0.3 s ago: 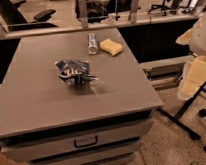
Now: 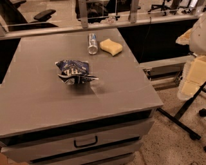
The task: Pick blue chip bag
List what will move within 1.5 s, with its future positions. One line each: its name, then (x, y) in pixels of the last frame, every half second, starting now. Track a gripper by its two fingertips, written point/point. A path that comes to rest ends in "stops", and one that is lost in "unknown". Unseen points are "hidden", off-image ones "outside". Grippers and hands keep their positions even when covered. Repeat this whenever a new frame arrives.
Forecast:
robot gripper: (176, 42)/(182, 98) (176, 40)/(187, 107) (174, 42)/(192, 120) (173, 40)/(190, 120)

